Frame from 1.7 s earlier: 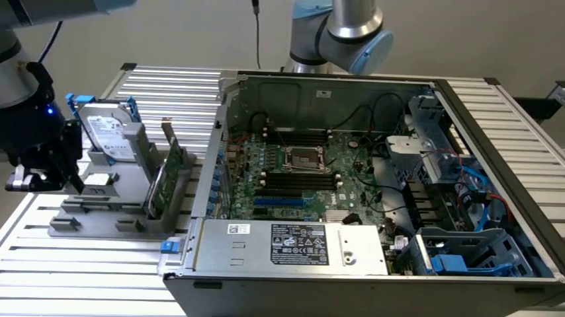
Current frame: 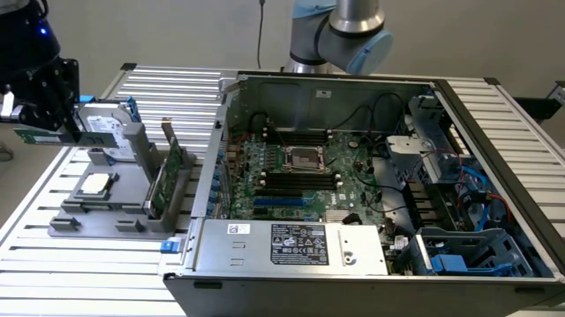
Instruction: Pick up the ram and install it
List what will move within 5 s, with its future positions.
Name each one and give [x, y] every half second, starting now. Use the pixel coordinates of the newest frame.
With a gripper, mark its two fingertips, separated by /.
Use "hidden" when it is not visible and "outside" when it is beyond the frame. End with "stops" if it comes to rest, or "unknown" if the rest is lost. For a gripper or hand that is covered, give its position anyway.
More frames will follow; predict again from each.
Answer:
green RAM stick: [65, 138] [70, 131] [76, 125] [84, 120] [96, 118] [109, 115] [122, 114] [136, 112] [151, 110] [165, 108] [180, 107]
gripper: [72, 138]/[71, 140] [73, 126]/[72, 128] [80, 121]/[78, 122] [92, 119]/[91, 120] [105, 117]/[104, 118] [118, 114]/[117, 116] [131, 112]/[130, 114] [144, 111]/[143, 112] [158, 109]/[157, 111] [172, 108]/[171, 110] [186, 106]/[186, 108]

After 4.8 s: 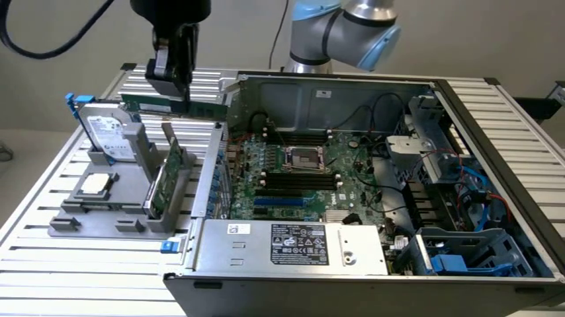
green RAM stick: [174, 107] [190, 107] [206, 106] [223, 105] [240, 104] [256, 104] [270, 103] [281, 103] [285, 104] [288, 106] [291, 108]
gripper: [181, 107]/[180, 109] [196, 106]/[195, 108] [212, 105]/[212, 107] [228, 104]/[228, 106] [244, 104]/[244, 105] [261, 103]/[261, 105] [276, 103]/[276, 104] [287, 102]/[287, 103] [291, 103]/[291, 105] [293, 105]/[293, 107] [295, 107]/[295, 109]

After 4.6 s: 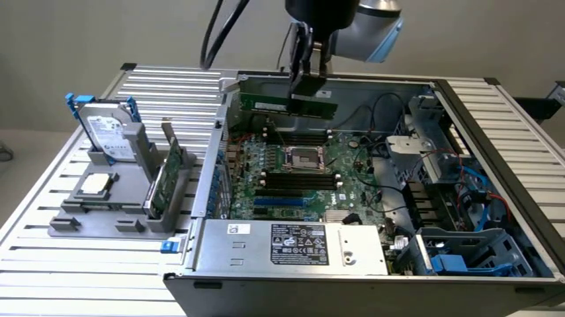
green RAM stick: [289, 107] [292, 108] [295, 109] [298, 109] [301, 109] [302, 108] [303, 110] [304, 112] [305, 114] stops
gripper: [293, 106]/[293, 107] [296, 107]/[296, 109] [300, 108]/[300, 110] [303, 108]/[303, 110] [305, 108]/[305, 110] [306, 108]/[306, 109] [308, 108]/[308, 109] [310, 109]/[310, 111] [309, 113]/[310, 114] stops

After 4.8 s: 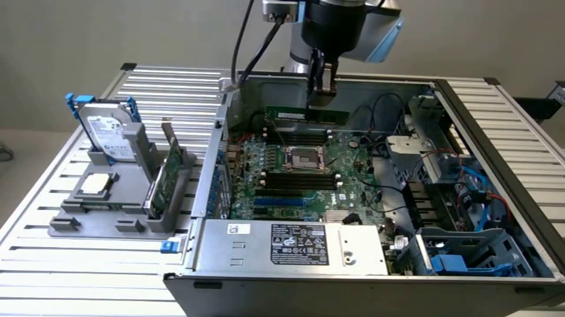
green RAM stick: [307, 115] [310, 117] [312, 118] [311, 119] [311, 119] [311, 120] [311, 125] [310, 133] [310, 141] [308, 146] [306, 150]
gripper: [310, 115]/[310, 116] [314, 115]/[314, 116] [314, 117]/[314, 119] [314, 118]/[314, 119] [314, 118]/[314, 119] [314, 118]/[314, 119] [314, 124]/[314, 125] [314, 133]/[314, 134] [314, 140]/[314, 141] [313, 145]/[313, 147] [311, 149]/[311, 151]

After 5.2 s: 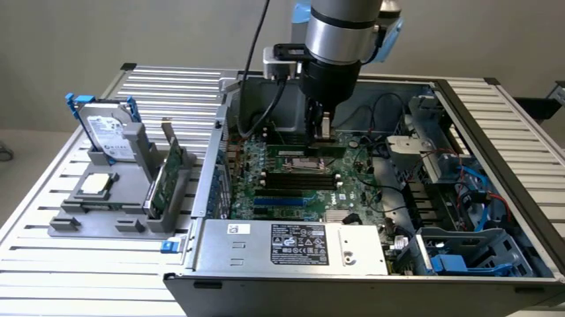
green RAM stick: [305, 151] [304, 156] [304, 159] [304, 163] [302, 165] [302, 168] [302, 170] [302, 171] stops
gripper: [309, 151]/[310, 152] [308, 155]/[309, 156] [308, 158]/[308, 160] [307, 161]/[307, 163] [307, 164]/[307, 166] [306, 168]/[306, 169] [307, 171]/[307, 172] stops

